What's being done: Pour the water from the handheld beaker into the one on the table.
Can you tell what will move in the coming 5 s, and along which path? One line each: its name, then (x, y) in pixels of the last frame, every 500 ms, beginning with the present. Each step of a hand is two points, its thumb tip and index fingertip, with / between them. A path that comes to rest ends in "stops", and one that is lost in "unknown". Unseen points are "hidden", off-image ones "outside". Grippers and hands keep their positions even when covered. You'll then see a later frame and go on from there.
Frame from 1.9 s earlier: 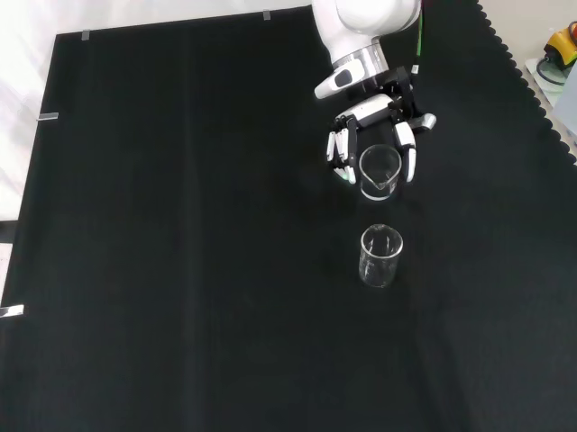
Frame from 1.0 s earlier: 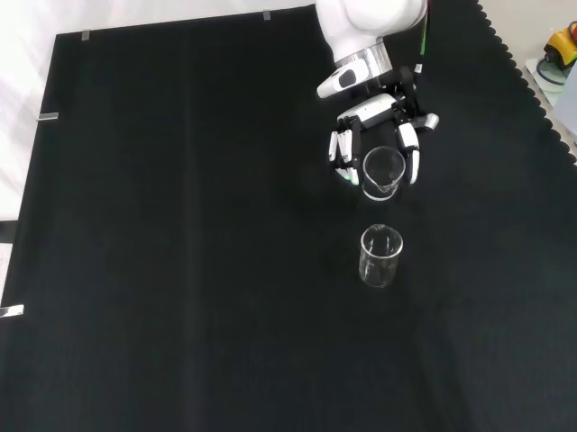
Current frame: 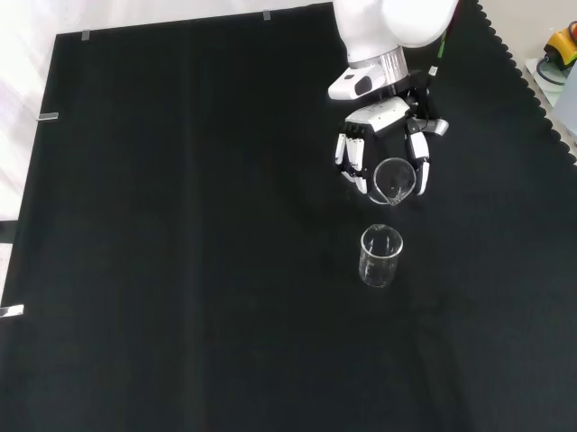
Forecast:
clear glass beaker with spout: (390, 183) (389, 189) (385, 193) (384, 193) (385, 193) (385, 194) (385, 195) (385, 196) (388, 198) stops
white five-fingered robot hand: (419, 193)/(365, 192) (419, 201)/(365, 198) (414, 207)/(359, 203) (411, 207)/(357, 203) (412, 207)/(358, 203) (412, 209)/(358, 204) (413, 211)/(359, 206) (413, 212)/(359, 208) (416, 214)/(361, 210) stops

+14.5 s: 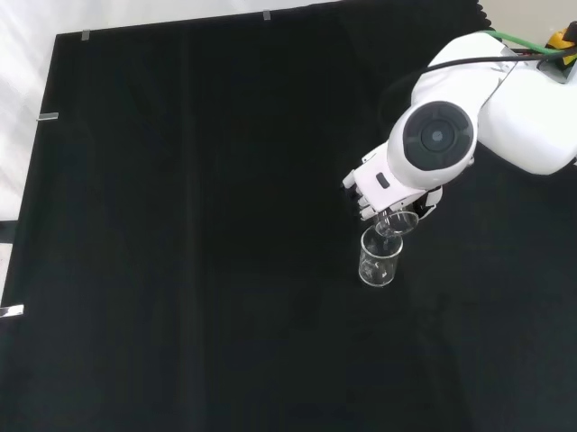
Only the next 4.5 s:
clear glass beaker with spout: (394, 208) (394, 208) (395, 208) (395, 208) (395, 206) (394, 204) (392, 201) (391, 198) (390, 193) (388, 187)
white five-fingered robot hand: (420, 218)/(363, 219) (420, 218)/(364, 219) (421, 218)/(364, 219) (421, 218)/(364, 219) (421, 217)/(364, 218) (420, 215)/(363, 215) (419, 212)/(363, 212) (419, 209)/(362, 209) (419, 206)/(362, 204) (418, 202)/(360, 197)

